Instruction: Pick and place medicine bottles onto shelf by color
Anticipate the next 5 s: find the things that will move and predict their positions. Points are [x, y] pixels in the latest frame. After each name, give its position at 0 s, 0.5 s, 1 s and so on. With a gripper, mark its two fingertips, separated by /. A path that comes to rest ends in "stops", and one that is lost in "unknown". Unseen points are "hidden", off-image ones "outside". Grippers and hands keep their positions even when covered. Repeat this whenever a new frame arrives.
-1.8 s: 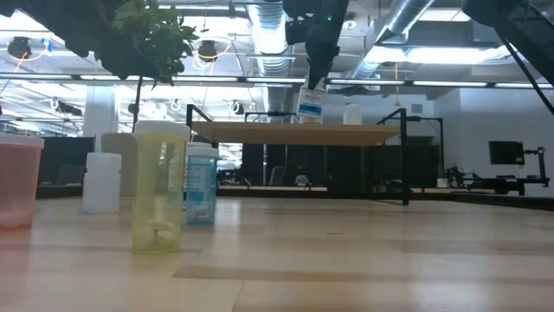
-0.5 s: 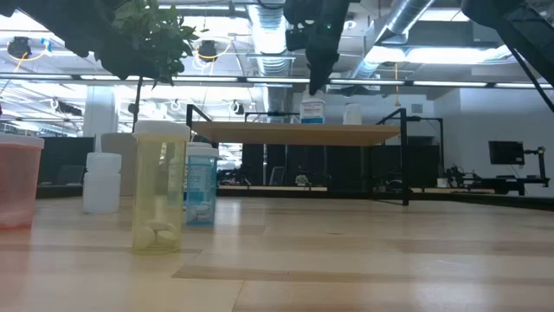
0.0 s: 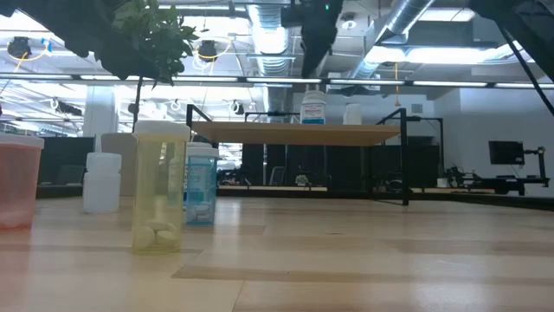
white melatonin bottle with blue label: [184, 177] [184, 177] [210, 177] [252, 177] [300, 179] [303, 179] [306, 179] [310, 179] stops
robot's left gripper: [157, 75]/[139, 60] [160, 107]/[146, 98] [166, 171]/[157, 172] [239, 180]/[235, 182] [252, 178]/[245, 181] [179, 113]/[166, 109] [134, 117]/[123, 112] [139, 118]/[129, 113] [142, 117]/[133, 112] stops
robot's right gripper: [303, 79]/[303, 80] [330, 27]/[327, 44] outside outside outside [421, 24]/[419, 36] [305, 100]/[320, 119] [273, 186]/[296, 191] [329, 195]/[347, 191] [333, 191]/[353, 185] [341, 189]/[357, 180]

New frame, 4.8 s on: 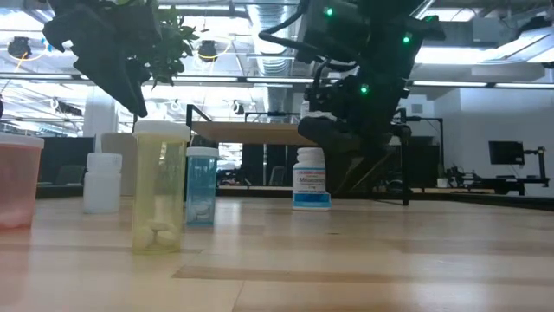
white melatonin bottle with blue label: [312, 179] [312, 179] [312, 179] [313, 179] [313, 179] [313, 179] [313, 179] [313, 179] [311, 179] [312, 179] [315, 141]
robot's right gripper: [332, 190]/[353, 184] [357, 143]/[363, 132] [393, 71]/[391, 61] [384, 59]/[379, 70] [342, 109]/[342, 113] [319, 109]/[315, 110] [324, 123]/[321, 126] [316, 138]/[313, 141] [316, 175]/[313, 173] [309, 173]/[308, 172] [317, 134]/[315, 137]

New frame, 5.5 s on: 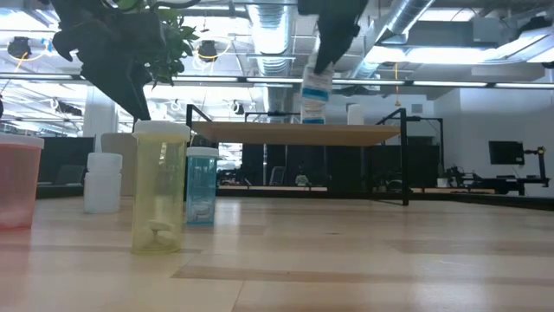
white melatonin bottle with blue label: [318, 78] [317, 93] [316, 102] [316, 96] [315, 83] [319, 95] [319, 100] [319, 105] stops
robot's right gripper: [315, 72]/[317, 75] [319, 84]/[320, 87] [313, 99]/[314, 101] [315, 101]/[317, 103] [313, 75]/[315, 79] [313, 81]/[315, 85] [315, 94]/[316, 97] [316, 94]/[317, 97] [312, 73]/[315, 78] [359, 21]/[357, 34] outside/[404, 14]

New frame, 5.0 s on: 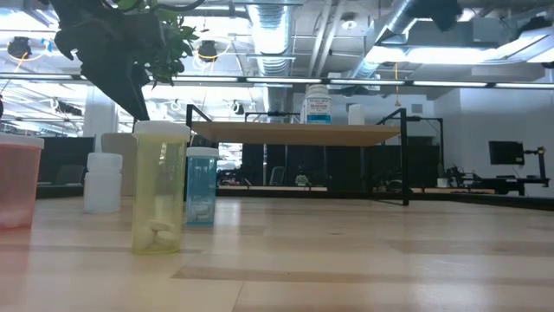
small white pill bottle: [102, 183] [102, 183] [102, 183] [102, 183] [102, 183] [102, 183] [104, 183] [106, 183] [107, 183] [209, 107] [311, 56]
robot's left gripper: [146, 122]/[140, 118] [148, 120]/[142, 116] [148, 120]/[142, 116] [157, 111]/[151, 104] [163, 85]/[146, 73] [129, 114]/[108, 106] [117, 152]/[74, 146] [124, 183]/[84, 184] [121, 180]/[100, 180] [218, 94]/[211, 93] [317, 42]/[316, 39]
robot's right gripper: outside/[404, 14] [424, 40]/[411, 61] [446, 45]/[430, 65] [449, 62]/[433, 79] stops

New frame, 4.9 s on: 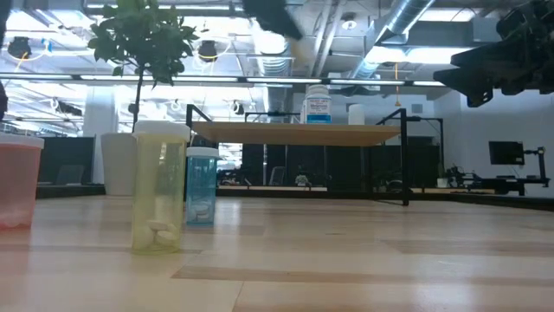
small white pill bottle: [300, 49] [351, 81] [355, 92] [358, 99] [356, 107] [351, 117] stops
robot's left gripper: [301, 43]/[300, 40] [352, 74]/[352, 72] [355, 89]/[357, 88] [357, 91]/[359, 90] [355, 93]/[358, 93] [355, 99]/[359, 98] [357, 55]/[359, 51] [304, 29]/[301, 19] [265, 45]/[258, 33] [223, 57]/[215, 44] [213, 91]/[207, 80]
robot's right gripper: [449, 65]/[433, 81] [449, 65]/[433, 81] [449, 64]/[433, 81] [449, 65]/[433, 81] [449, 64]/[433, 81] [449, 65]/[433, 81] [449, 65]/[433, 81] [449, 65]/[433, 81] [447, 48]/[432, 65] outside [377, 27]/[380, 30]

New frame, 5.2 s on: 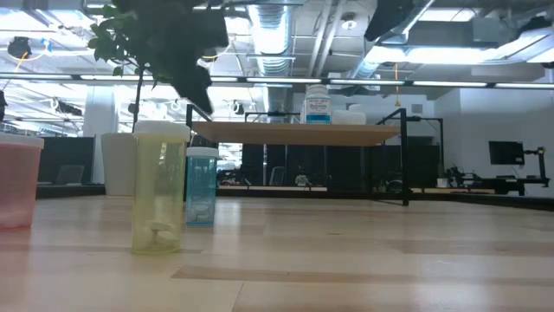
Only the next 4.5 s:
small white pill bottle: [349, 119] [349, 119] [349, 119] [349, 119] [349, 119] [349, 119] [349, 119] [351, 118] [366, 81] [365, 67]
robot's left gripper: [209, 113]/[204, 104] [209, 125]/[204, 116] [198, 125]/[192, 115] [191, 127]/[182, 119] stops
robot's right gripper: [364, 37]/[367, 40] [347, 72]/[350, 72] [348, 63]/[345, 62] [351, 104]/[343, 103] [348, 112]/[339, 112] [346, 121]/[337, 119] [345, 124]/[336, 122] [345, 123]/[342, 122] [360, 71]/[362, 73] [364, 54]/[370, 58]

